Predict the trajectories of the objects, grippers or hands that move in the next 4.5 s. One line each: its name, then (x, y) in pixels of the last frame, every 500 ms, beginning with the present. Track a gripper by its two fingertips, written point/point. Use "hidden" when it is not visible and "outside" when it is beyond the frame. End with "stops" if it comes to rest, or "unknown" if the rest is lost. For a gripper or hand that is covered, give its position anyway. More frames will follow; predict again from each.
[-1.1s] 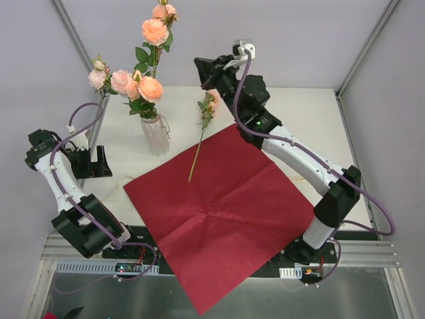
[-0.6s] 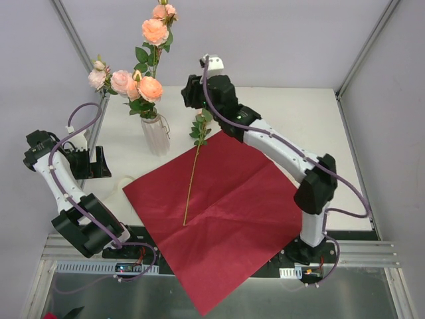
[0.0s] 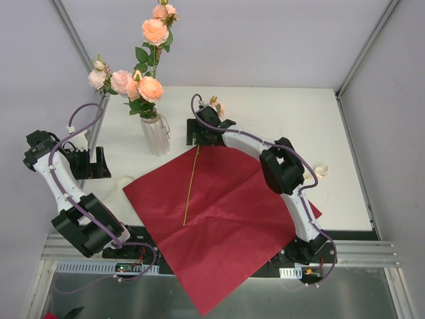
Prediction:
long-stemmed peach rose: (201, 145) (202, 144) (204, 143) (208, 129) (203, 61) (172, 24) (163, 27) (156, 36) (150, 55) (161, 78)
shorter peach rose sprig: (145, 97) (145, 97) (145, 97) (145, 97) (145, 97) (145, 97) (144, 98) (144, 99) (141, 102) (131, 108)
robot's right gripper: (188, 143)/(208, 143) (191, 137)/(206, 139) (203, 144)/(207, 144) (210, 142)/(210, 142) (203, 69)/(203, 69) (171, 16)/(172, 16) (152, 35)/(152, 34) (154, 38)/(155, 38) (144, 77)/(147, 75) (164, 108)/(183, 99)

